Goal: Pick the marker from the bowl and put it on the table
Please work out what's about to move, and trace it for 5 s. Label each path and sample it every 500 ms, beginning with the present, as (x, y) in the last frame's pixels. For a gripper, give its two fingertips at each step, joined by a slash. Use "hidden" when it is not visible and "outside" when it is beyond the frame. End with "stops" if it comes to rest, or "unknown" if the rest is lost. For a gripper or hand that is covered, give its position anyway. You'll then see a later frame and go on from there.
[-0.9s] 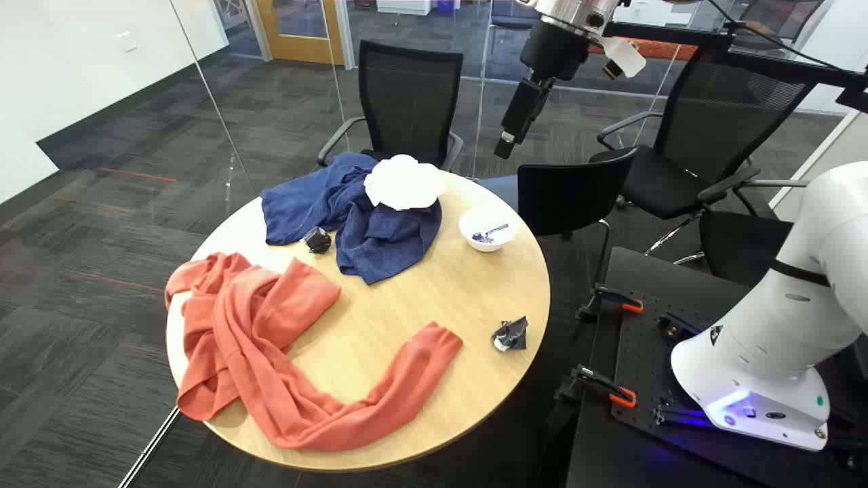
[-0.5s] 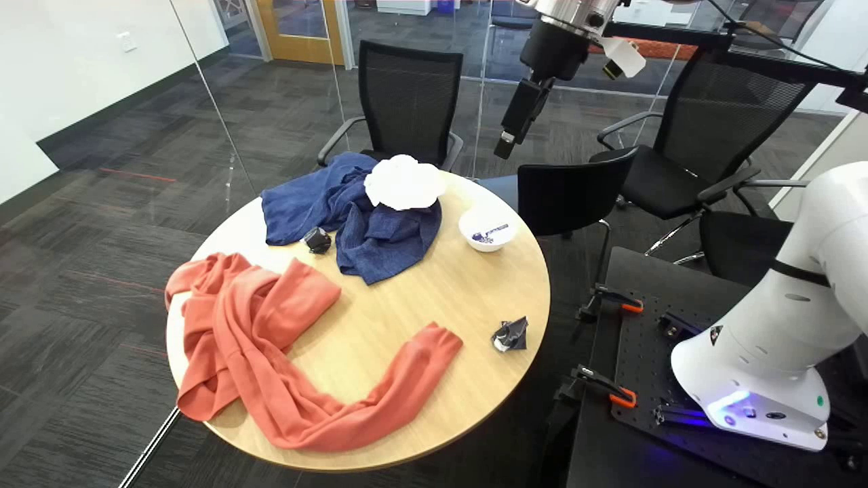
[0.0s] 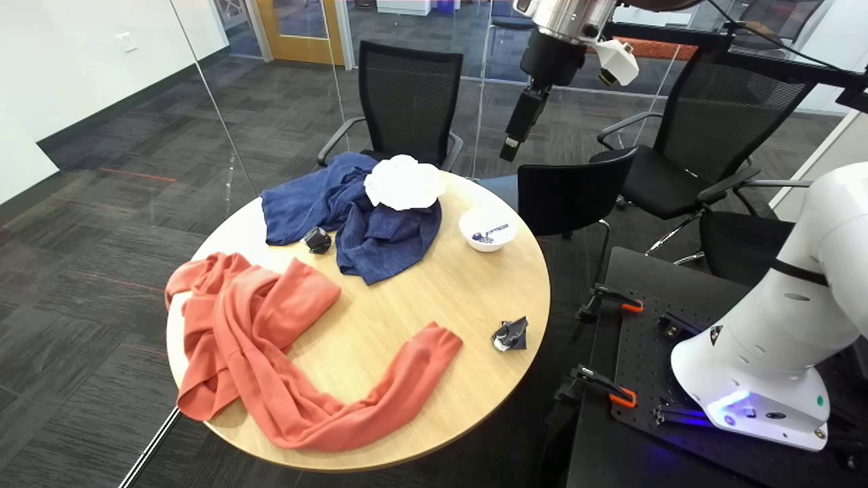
gripper: (516, 139)/(505, 157) (520, 144)/(515, 167) (506, 159)/(502, 182) (501, 177)/(496, 200) (500, 176)/(497, 201) (500, 187)/(501, 213) (500, 200)/(504, 225) (499, 211)/(501, 229) (498, 215)/(500, 230) (495, 222)/(496, 228) (491, 210)/(492, 216)

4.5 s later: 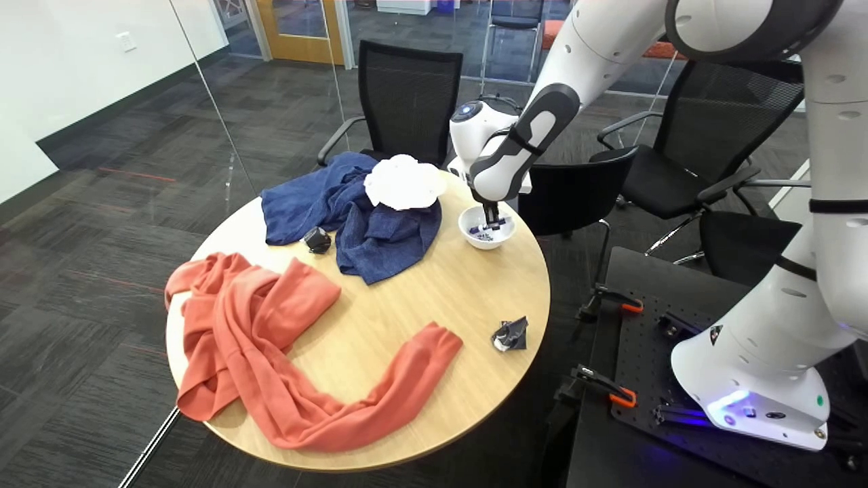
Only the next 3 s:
purple and white marker: (487, 226) (480, 218) (473, 211) (458, 224) (443, 248) (437, 264) (433, 275)
gripper: (496, 222)/(496, 228) (491, 212)/(492, 217) (484, 199)/(486, 205) (455, 218)/(458, 224) (448, 247)/(452, 253) (440, 262)/(445, 267) (435, 268)/(440, 274)

